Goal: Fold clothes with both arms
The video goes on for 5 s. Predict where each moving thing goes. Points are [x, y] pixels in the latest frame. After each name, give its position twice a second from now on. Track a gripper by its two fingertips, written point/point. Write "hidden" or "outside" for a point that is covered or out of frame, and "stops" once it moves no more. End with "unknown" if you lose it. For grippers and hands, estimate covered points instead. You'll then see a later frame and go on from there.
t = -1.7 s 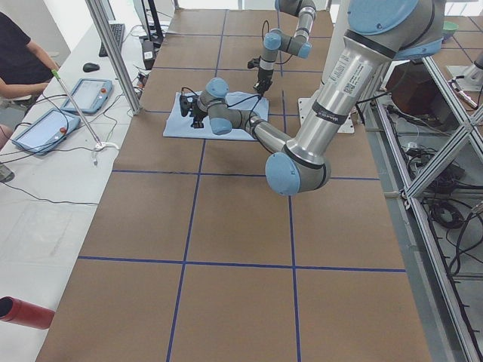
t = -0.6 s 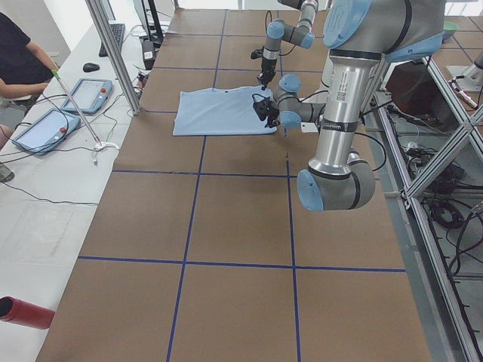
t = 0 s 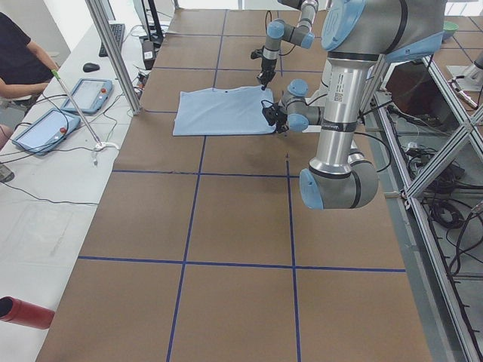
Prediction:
robot's left gripper: [274, 132]/[270, 125] [274, 133]/[271, 127] [274, 126]/[273, 126] [280, 104]/[280, 104] [254, 93]/[254, 93] [228, 100]/[228, 100] [199, 115]/[199, 115] [184, 122]/[183, 110] [198, 113]/[197, 96] [200, 113]/[199, 95] [202, 115]/[200, 97]
robot's right gripper: [263, 91]/[263, 90] [263, 90]/[263, 90] [263, 89]/[263, 89] [269, 74]/[269, 74] [247, 67]/[247, 67] [225, 73]/[225, 73] [202, 86]/[204, 85] [185, 79]/[193, 76] [203, 86]/[211, 83] [215, 100]/[215, 100] [194, 95]/[194, 95]

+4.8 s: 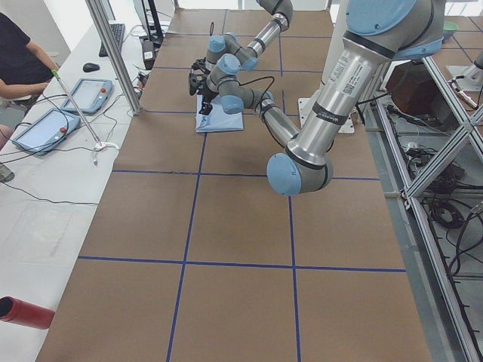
light blue cloth: [220, 109] [216, 107] [212, 106] stops
robot's left gripper: [200, 113]/[199, 96] [208, 117]/[206, 100] [212, 116]/[210, 101] [204, 119]/[208, 104] [181, 164]/[193, 148] [190, 215]/[202, 194] [207, 233]/[215, 210] [213, 234]/[219, 210] [214, 235]/[220, 211] [214, 237]/[220, 212] [215, 240]/[220, 215]
robot's right gripper: [204, 98]/[204, 98] [182, 84]/[182, 84] [181, 65]/[181, 65] [204, 40]/[205, 39] [228, 23]/[228, 18] [236, 14]/[236, 8] [238, 13]/[238, 8] stops

